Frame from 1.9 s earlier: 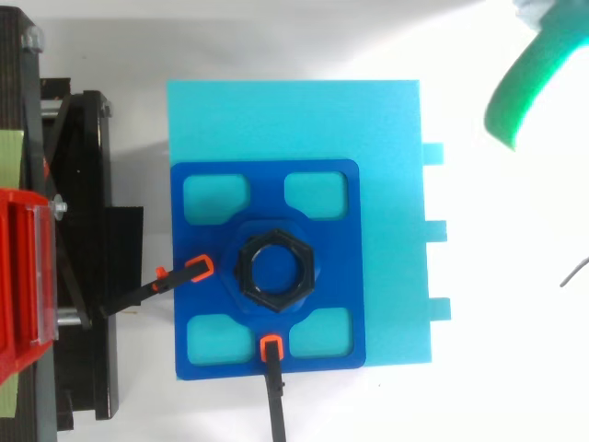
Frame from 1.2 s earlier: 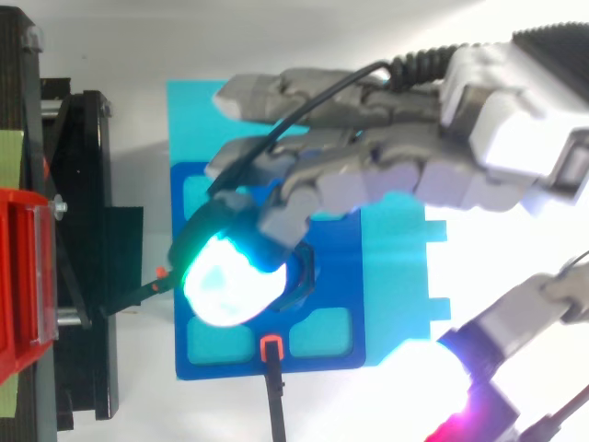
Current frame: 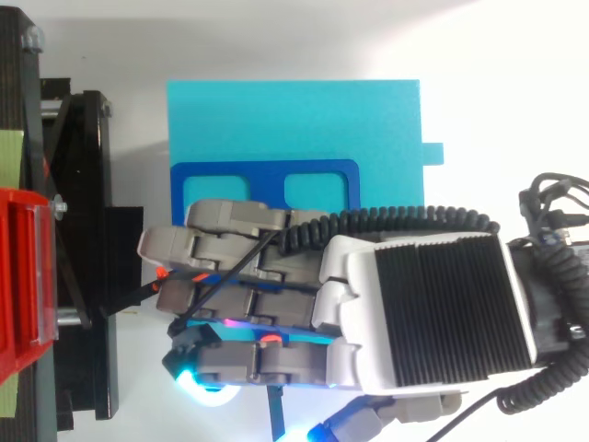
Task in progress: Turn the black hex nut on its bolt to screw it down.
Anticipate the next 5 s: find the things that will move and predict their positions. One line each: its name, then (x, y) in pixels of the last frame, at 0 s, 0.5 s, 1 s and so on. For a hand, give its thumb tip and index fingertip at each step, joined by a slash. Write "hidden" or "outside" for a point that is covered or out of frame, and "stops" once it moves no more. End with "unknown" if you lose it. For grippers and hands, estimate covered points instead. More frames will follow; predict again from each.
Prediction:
five-fingered robot hand: (296, 440)/(207, 385) (299, 440)/(214, 387) (304, 429)/(215, 366) (308, 416)/(217, 344) (303, 416)/(209, 347) (305, 410)/(209, 343) (311, 393)/(218, 330) (314, 380)/(220, 320) (325, 351)/(225, 295) (341, 309)/(235, 258) (347, 310)/(239, 257)

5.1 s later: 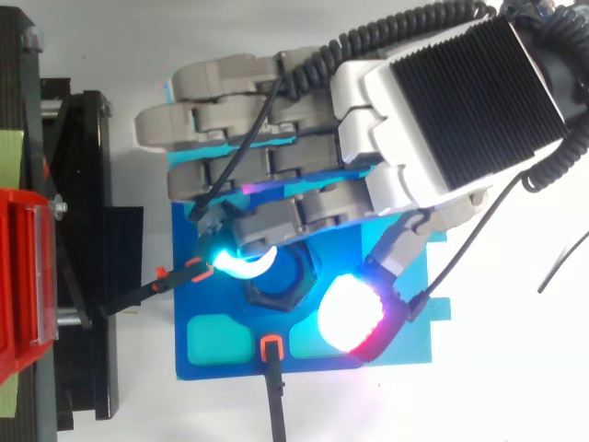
five-fingered robot hand: (348, 313)/(239, 259) (322, 394)/(212, 335) (319, 409)/(216, 353) (320, 399)/(221, 344) (323, 383)/(224, 329) (326, 367)/(225, 314) (331, 353)/(229, 301) (338, 343)/(234, 291) (345, 332)/(240, 280) (338, 386)/(227, 332) (326, 433)/(217, 380)

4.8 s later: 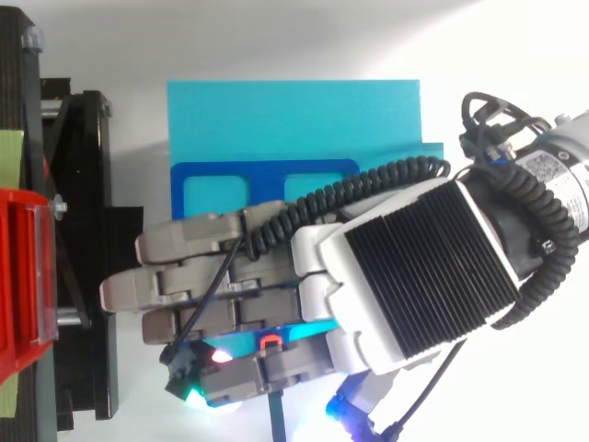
five-fingered robot hand: (327, 440)/(214, 391) (325, 419)/(223, 364) (330, 398)/(230, 344) (333, 377)/(233, 325) (337, 353)/(232, 305) (345, 323)/(239, 274) (352, 324)/(248, 274) (349, 378)/(240, 331) (324, 439)/(215, 409) (297, 440)/(196, 439) (292, 435)/(192, 419)

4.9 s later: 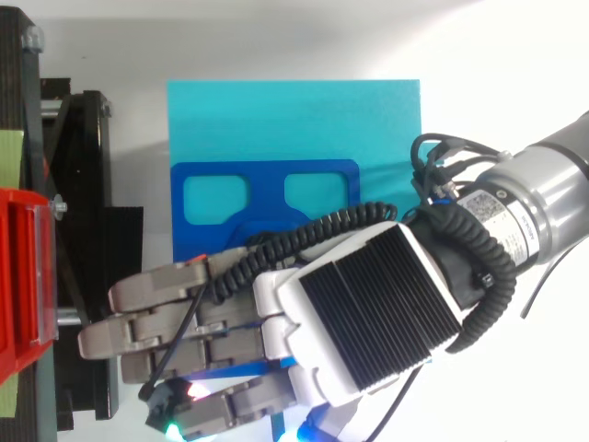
five-fingered robot hand: (290, 440)/(189, 429) (303, 409)/(203, 378) (314, 378)/(216, 333) (319, 355)/(221, 313) (322, 339)/(219, 299) (329, 319)/(223, 281) (336, 300)/(228, 262) (342, 281)/(235, 243) (347, 262)/(248, 222) (353, 279)/(244, 246) (322, 333)/(211, 297)

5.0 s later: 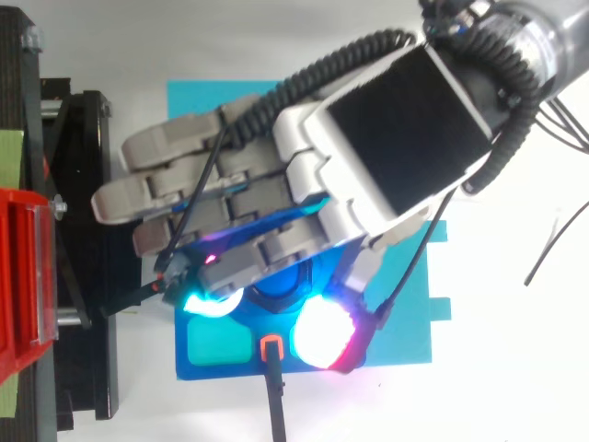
five-fingered robot hand: (322, 333)/(211, 297) (312, 359)/(206, 324) (302, 384)/(202, 350) (303, 385)/(203, 353) (311, 370)/(208, 339) (319, 354)/(216, 324) (326, 338)/(221, 310) (331, 323)/(222, 298) (334, 309)/(223, 285) (340, 296)/(227, 273) (348, 279)/(233, 258)

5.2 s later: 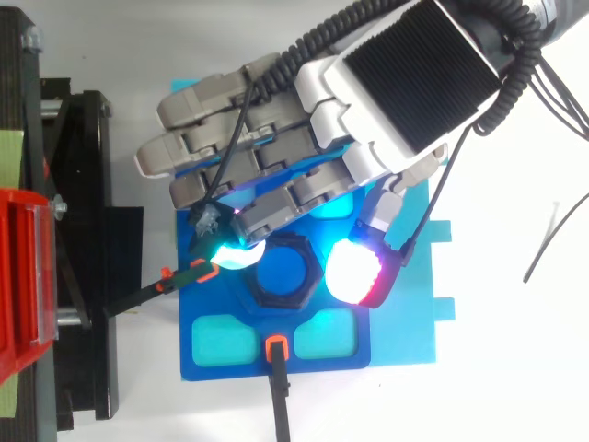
five-fingered robot hand: (351, 273)/(236, 251) (356, 265)/(247, 241) (356, 282)/(243, 260) (342, 339)/(231, 317) (330, 360)/(226, 335) (328, 354)/(225, 328) (332, 333)/(227, 309) (338, 309)/(228, 288) (344, 293)/(233, 272) (349, 292)/(238, 271) (348, 337)/(234, 315)

